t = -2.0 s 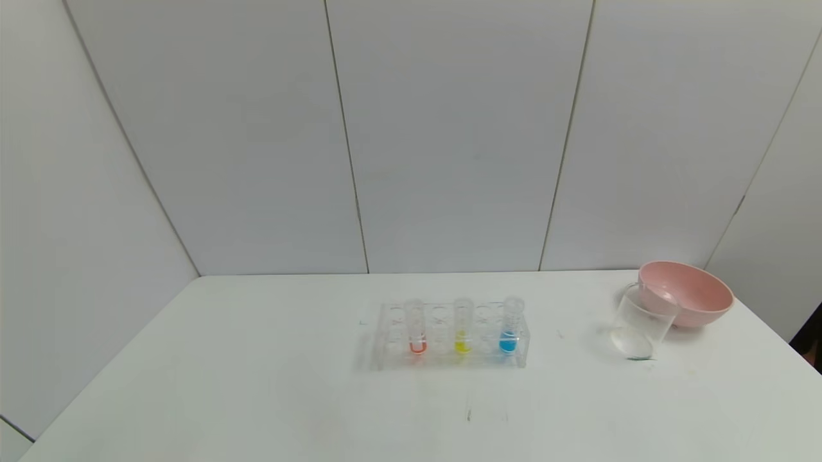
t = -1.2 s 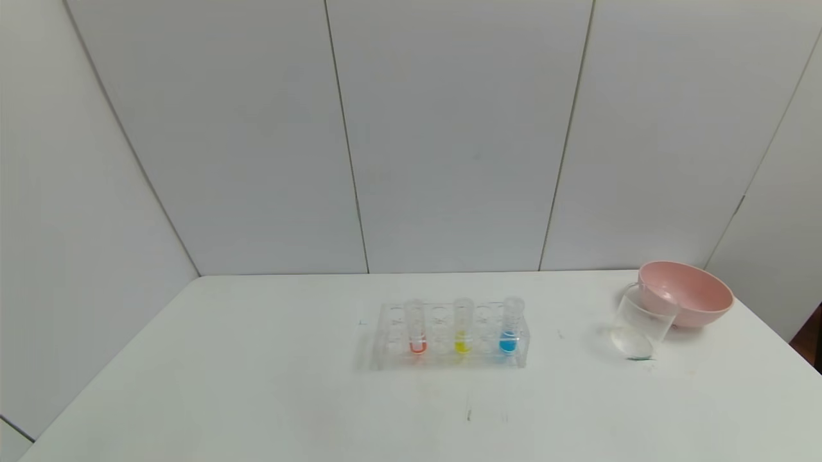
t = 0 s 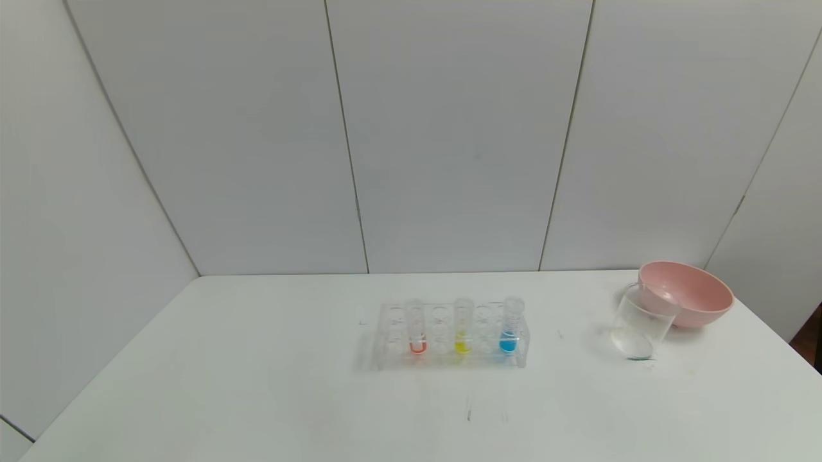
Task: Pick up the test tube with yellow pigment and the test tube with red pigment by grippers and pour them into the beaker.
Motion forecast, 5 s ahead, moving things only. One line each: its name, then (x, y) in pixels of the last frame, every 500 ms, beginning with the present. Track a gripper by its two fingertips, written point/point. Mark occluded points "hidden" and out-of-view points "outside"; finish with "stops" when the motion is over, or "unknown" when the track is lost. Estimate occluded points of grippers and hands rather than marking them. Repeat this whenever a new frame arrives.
robot's right gripper: outside outside (725, 372)/(799, 347) (631, 385)/(702, 357) (531, 393)/(611, 363) (426, 397)/(514, 368) (385, 364)/(464, 346) (385, 365)/(455, 351) (386, 354)/(449, 345) (381, 336)/(441, 329) (387, 329)/(446, 321)

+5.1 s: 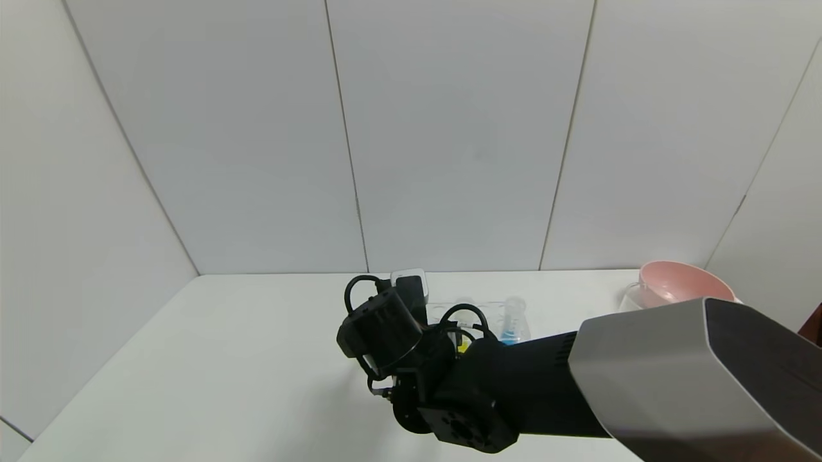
test tube with red pigment: hidden hidden hidden hidden hidden hidden hidden (506, 381) (567, 366) (641, 329) (679, 309)
robot's right gripper: (386, 329)/(445, 321) (383, 313)/(441, 307) (396, 315)/(431, 311) (407, 316)/(423, 313) (405, 308)/(421, 306) (406, 289)/(423, 286) (405, 297)/(423, 293) (436, 369)/(452, 356) (559, 358)/(566, 344) (635, 321)/(640, 308) (684, 287)/(689, 276)

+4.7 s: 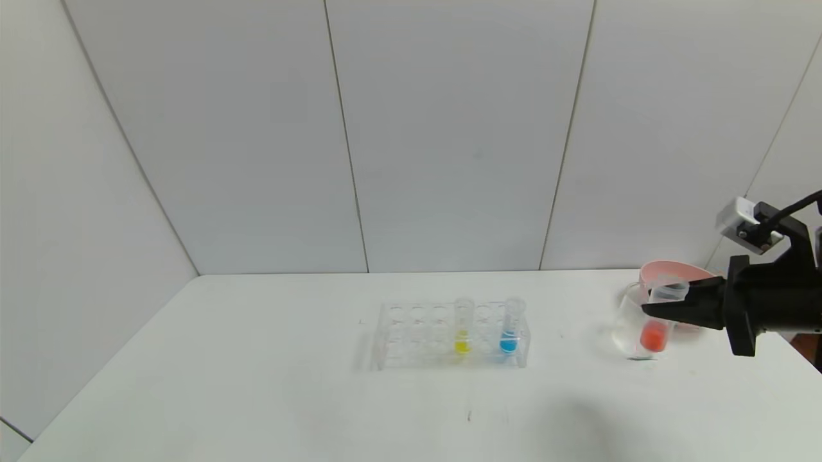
test tube with red pigment: (661, 316) (688, 305) (715, 295) (726, 288) (725, 282) (723, 277) (719, 272) (714, 267) (707, 270) (711, 278) (712, 281)
robot's right gripper: (652, 307)/(657, 295) (700, 288)/(703, 276) (724, 289)/(725, 276) (710, 291)/(711, 277) (706, 283)/(706, 269) (711, 282)/(708, 267) (707, 282)/(703, 267) (701, 274)/(697, 259) (691, 281)/(687, 266) (697, 290)/(692, 275) (697, 293)/(692, 278)

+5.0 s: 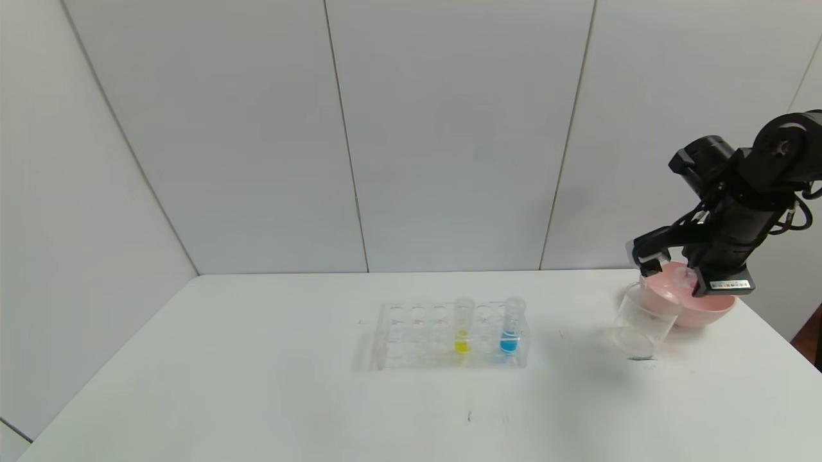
test tube with red pigment: (712, 281) (710, 281) (711, 280) (711, 280) (714, 279) (714, 276) (713, 276) (712, 276) (706, 276) (700, 263) (724, 240)
robot's right gripper: (697, 293)/(692, 278) (697, 293)/(692, 278) (699, 292)/(694, 277) (700, 290)/(695, 275) (705, 287)/(699, 272) (706, 284)/(700, 268) (707, 281)/(701, 265) (708, 279)/(702, 263) (688, 290)/(684, 274) (686, 267)/(684, 253) (714, 230)/(716, 221)

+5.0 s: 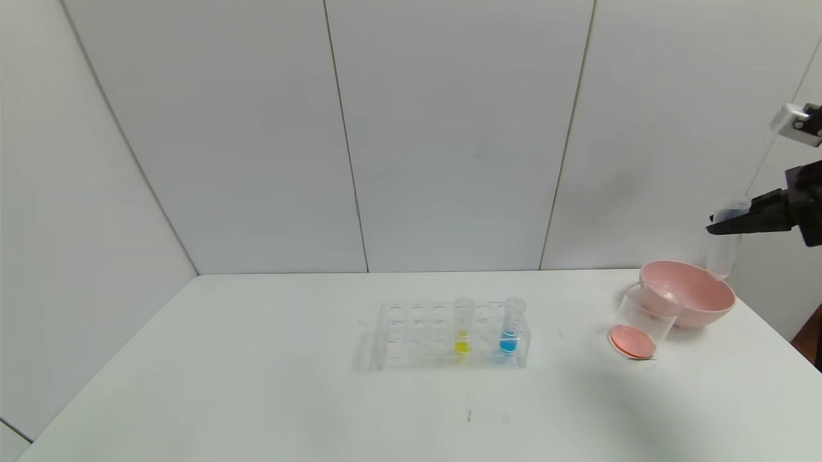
test tube with red pigment: (724, 240) (734, 237) (738, 238) (720, 251) (707, 266) (688, 280) (666, 287) (666, 291) hidden hidden hidden
robot's right gripper: (714, 230)/(716, 221) (753, 202)/(757, 198) (729, 227)/(735, 225) (713, 238)/(720, 235) (700, 255)/(707, 251) (691, 266)/(704, 259) (688, 263)/(708, 252) (672, 214)/(702, 218) (631, 195)/(680, 205) (572, 258)/(640, 254) (496, 337)/(571, 329)

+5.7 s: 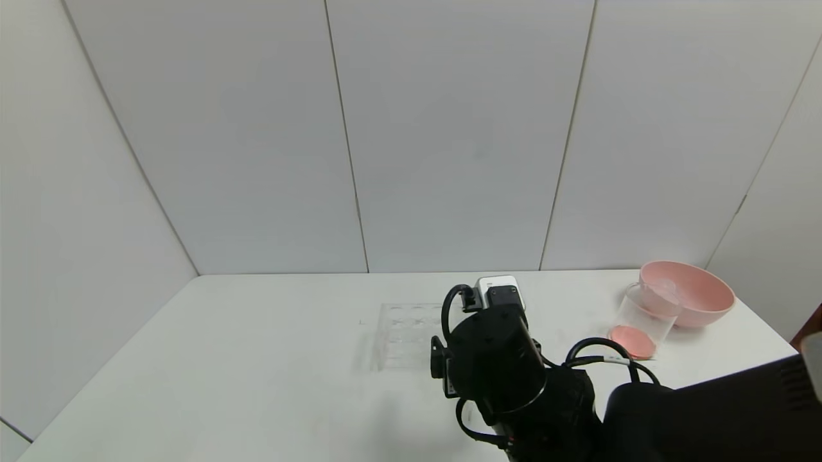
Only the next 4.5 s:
test tube with yellow pigment: hidden hidden hidden hidden hidden hidden hidden hidden (483, 329) (575, 342)
robot's right gripper: (442, 341)/(508, 335) (438, 326)/(499, 321) (436, 314)/(493, 311) (437, 313)/(493, 309) (455, 312)/(475, 311) (458, 311)/(475, 310) (458, 299)/(476, 297) (458, 277)/(477, 274) (461, 307)/(479, 301) (540, 336)/(552, 324)

